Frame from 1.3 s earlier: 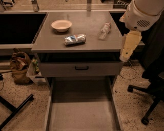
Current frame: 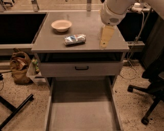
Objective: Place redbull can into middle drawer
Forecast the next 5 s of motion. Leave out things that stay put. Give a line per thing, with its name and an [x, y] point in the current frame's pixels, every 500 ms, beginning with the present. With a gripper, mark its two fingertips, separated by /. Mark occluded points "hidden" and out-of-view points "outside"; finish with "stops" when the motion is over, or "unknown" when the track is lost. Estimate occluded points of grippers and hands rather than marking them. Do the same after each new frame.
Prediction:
silver and blue Red Bull can: [75, 40] [75, 40] [75, 40] [75, 40] [75, 40] [75, 40] [75, 40] [75, 39] [75, 38] [76, 36] [78, 41]
robot gripper: [103, 49]/[101, 39] [97, 48]/[95, 38] [90, 47]/[88, 37] [86, 47]/[83, 37] [84, 47]/[81, 36] [82, 48]/[78, 36] [80, 47]/[78, 37] [79, 44]/[77, 37] [79, 43]/[78, 37] [79, 42]/[79, 35] [81, 47]/[80, 40]

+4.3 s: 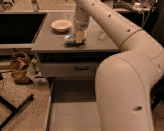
silver and blue Red Bull can: [75, 38] [77, 38] [78, 47] [81, 62] [81, 63] [84, 71] [82, 83] [80, 88] [80, 92] [79, 97] [76, 100]
robot gripper: [79, 43]/[78, 37] [80, 44]/[80, 37] [81, 54]/[81, 46] [84, 69]/[84, 61] [85, 70]/[84, 61] [86, 78]/[86, 70] [85, 91]/[86, 82] [83, 95]/[84, 86] [82, 99]/[83, 90] [81, 104]/[82, 95] [78, 106]/[80, 97]

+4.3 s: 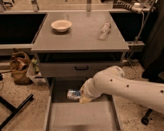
silver and blue Red Bull can: [79, 96] [77, 99] [75, 102] [72, 102] [69, 98] [70, 98] [70, 99] [74, 101] [76, 105] stops
robot gripper: [81, 103]/[83, 94] [79, 106]/[80, 97] [76, 108]/[78, 99] [74, 109]/[75, 100] [71, 104]/[72, 96] [72, 105]/[73, 96] [73, 105]/[74, 96] [75, 107]/[77, 99] [77, 110]/[79, 103] [77, 112]/[79, 104] [77, 112]/[79, 103]

